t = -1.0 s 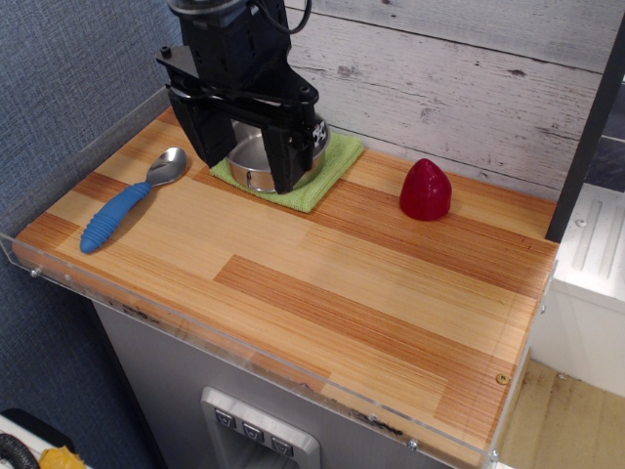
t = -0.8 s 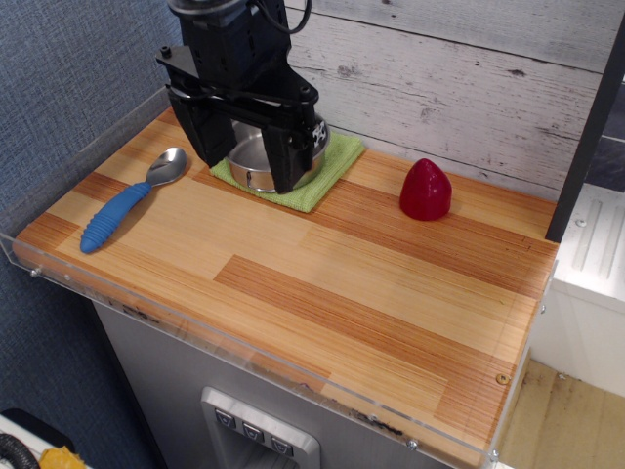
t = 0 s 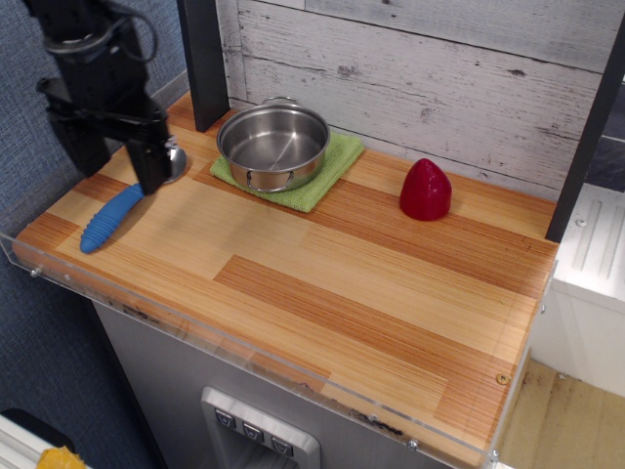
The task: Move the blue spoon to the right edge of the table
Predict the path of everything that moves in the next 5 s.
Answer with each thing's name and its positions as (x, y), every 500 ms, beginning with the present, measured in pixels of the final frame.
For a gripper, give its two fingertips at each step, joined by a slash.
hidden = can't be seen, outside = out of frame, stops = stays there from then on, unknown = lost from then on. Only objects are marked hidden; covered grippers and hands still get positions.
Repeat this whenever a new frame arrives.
spoon with blue handle: (133, 199) (133, 199) (133, 199) (132, 199) (130, 199) (224, 201) (318, 202) (378, 255) (438, 308) (451, 301) (453, 298)
black robot gripper: (91, 174)/(150, 192) (80, 188)/(133, 208) (76, 206)/(126, 227) (84, 224)/(127, 243) (92, 224)/(120, 237) (184, 229)/(217, 243) (275, 234)/(314, 248) (335, 287)/(377, 304) (394, 339)/(439, 360) (392, 310)/(451, 332) (368, 271)/(450, 297)

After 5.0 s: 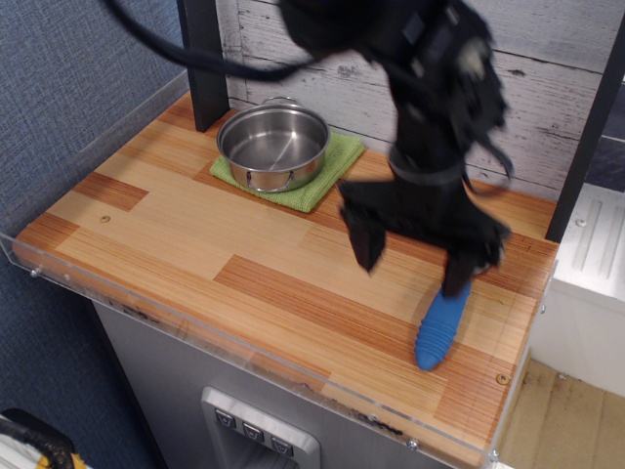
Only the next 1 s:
black robot gripper: (368, 271)/(450, 297) (289, 229)/(366, 251) (210, 187)/(281, 205)

